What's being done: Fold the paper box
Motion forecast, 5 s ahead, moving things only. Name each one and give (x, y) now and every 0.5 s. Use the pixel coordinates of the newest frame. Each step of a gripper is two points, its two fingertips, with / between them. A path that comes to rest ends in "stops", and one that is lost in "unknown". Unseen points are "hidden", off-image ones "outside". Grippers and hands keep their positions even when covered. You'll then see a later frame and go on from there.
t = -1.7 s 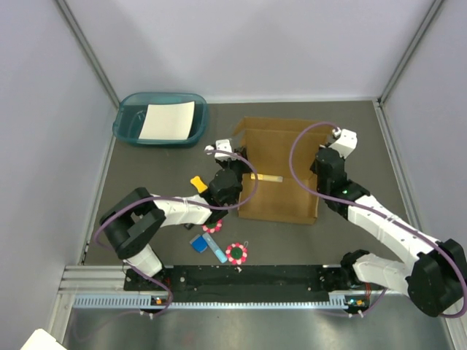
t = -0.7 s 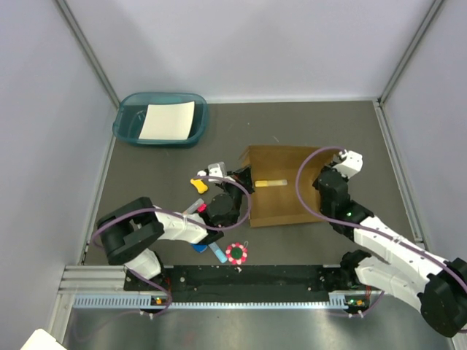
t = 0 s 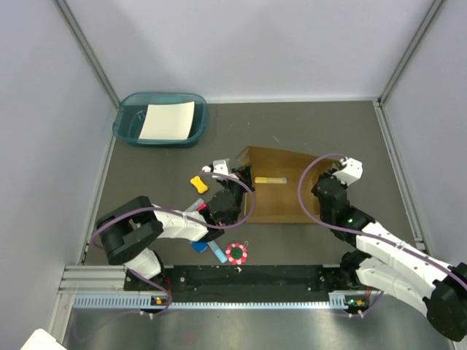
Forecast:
brown cardboard box: (286, 186) (282, 181) (277, 176) (277, 178) (276, 180) (275, 182) (275, 182) (275, 183) (269, 190) (264, 191) (263, 192)
yellow highlighter: (271, 180) (270, 172) (269, 163) (269, 166) (269, 168) (269, 171) (268, 171) (268, 171) hidden hidden hidden
robot's left gripper: (249, 164)/(249, 164) (245, 150)/(245, 150) (242, 147)/(248, 148) (247, 148)/(247, 148) (245, 152)/(245, 152) (242, 159)/(242, 159) (241, 159)/(241, 159) (240, 161)/(240, 161) (232, 177)/(233, 177) (207, 192)/(210, 192) (183, 194)/(186, 193)
robot's right gripper: (321, 176)/(321, 176) (316, 177)/(316, 177) (315, 179)/(315, 179) (314, 177)/(314, 177) (313, 178)/(313, 178) (308, 185)/(322, 189) (314, 181)/(332, 181) (315, 138)/(335, 137) (279, 164)/(297, 160) (279, 172)/(296, 169) (276, 187)/(290, 183)

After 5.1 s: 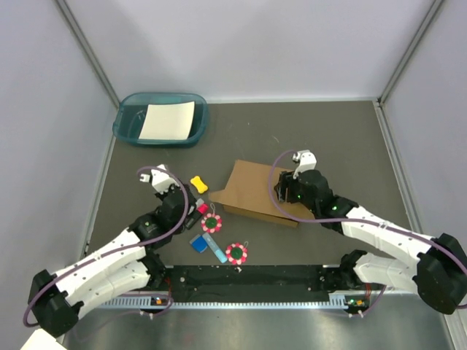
brown cardboard box: (263, 192) (263, 194) (265, 196) (266, 197) (266, 201) (266, 205) (268, 207) (269, 209) (269, 212) stops
robot's left gripper: (184, 186)/(186, 185) (215, 175)/(216, 174) (224, 181)/(224, 181) (222, 185)/(223, 185) (225, 191)/(226, 191) (227, 196)/(227, 196) (231, 200)/(231, 200) (201, 190)/(205, 189) (233, 185)/(233, 185) (234, 200)/(235, 200) (212, 185)/(225, 182)
robot's right gripper: (276, 187)/(290, 184) (276, 188)/(290, 186) (286, 187)/(305, 186) (292, 203)/(315, 206) (281, 207)/(301, 211) (282, 212)/(301, 216) (283, 214)/(303, 218) (295, 196)/(319, 198) (293, 210)/(293, 210) (292, 217)/(293, 217) (297, 199)/(316, 202)

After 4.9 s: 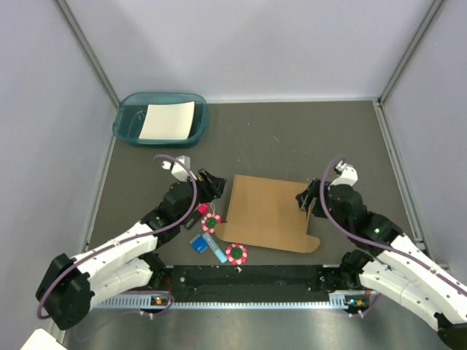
brown cardboard box: (268, 213) (268, 213) (271, 213) (271, 208) (270, 205) (264, 204) (260, 205) (258, 205) (258, 203) (259, 195) (263, 185)
robot's left gripper: (212, 183)/(225, 179) (212, 198)/(225, 195) (221, 200)/(231, 198) (222, 197)/(232, 195) (225, 193)/(233, 191) (217, 187)/(230, 182) (235, 181)/(248, 177) (213, 177)/(229, 172) (222, 189)/(230, 187) (224, 184)/(229, 183) (229, 167)/(235, 165)
robot's right gripper: (298, 196)/(316, 199) (297, 206)/(317, 209) (295, 208)/(312, 210) (301, 205)/(308, 206) (299, 201)/(307, 202) (297, 199)/(304, 200) (291, 199)/(297, 199) (292, 199)/(296, 199) (290, 198)/(295, 198) (290, 196)/(294, 197) (295, 174)/(299, 175)

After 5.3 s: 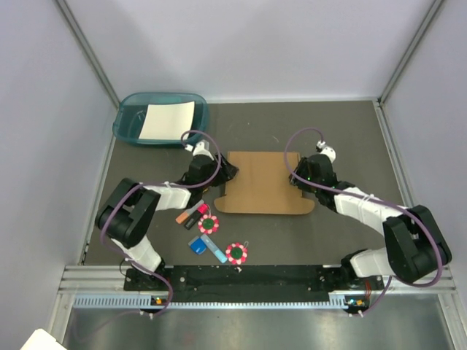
robot's left gripper: (227, 175)/(237, 170) (230, 176)/(233, 174) (225, 175)/(232, 172) (214, 178)/(228, 171) (228, 185)/(229, 185) (224, 185)/(231, 182) (210, 173)/(212, 172) (220, 179)/(220, 179) (225, 177)/(225, 177) (224, 180)/(224, 180) (226, 182)/(226, 182)
robot's right gripper: (290, 177)/(300, 181) (296, 184)/(298, 185) (294, 181)/(300, 184) (294, 189)/(309, 194) (292, 196)/(300, 198) (291, 193)/(305, 197) (310, 187)/(310, 187) (307, 198)/(307, 198) (304, 197)/(304, 197) stops

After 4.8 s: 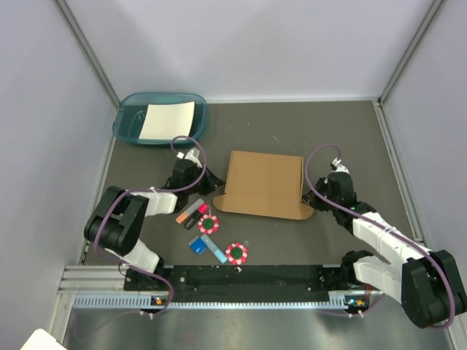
brown cardboard box: (265, 185) (268, 180) (266, 178) (266, 181) (265, 183) (265, 183) (265, 179) (264, 174) (264, 169) stops
robot's left gripper: (225, 183)/(225, 183) (228, 175)/(228, 175) (225, 171)/(225, 171) (222, 183)/(222, 183) (222, 181)/(222, 181) (221, 177)/(221, 177) (223, 173)/(223, 173) (218, 168)/(221, 166) (219, 161)/(221, 159) (212, 157)/(215, 155) (193, 157)/(196, 154)
robot's right gripper: (304, 196)/(304, 196) (307, 193)/(307, 193) (309, 184)/(309, 184) (309, 171)/(309, 171) (309, 176)/(309, 176) (309, 177)/(309, 178) (307, 170)/(308, 170) (309, 168)/(312, 169) (312, 156)/(315, 157) (327, 150)/(330, 153) (320, 142)/(332, 144)

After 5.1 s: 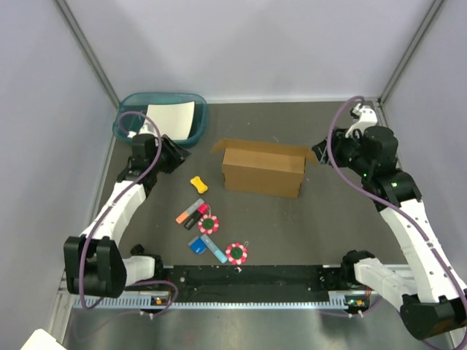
robot's left gripper: (183, 159)/(190, 153) (171, 141)/(183, 129) (187, 138)/(198, 132) (208, 142)/(220, 145) (210, 143)/(220, 147) (217, 147)/(220, 148) (221, 147)/(221, 148) stops
robot's right gripper: (313, 147)/(326, 147) (308, 156)/(321, 156) (308, 158)/(319, 158) (308, 158)/(319, 158) (308, 158)/(319, 158) (310, 158)/(316, 158) (309, 158)/(310, 158) (309, 157)/(309, 157) (307, 154)/(307, 154) (310, 155)/(310, 155) (310, 158)/(310, 158)

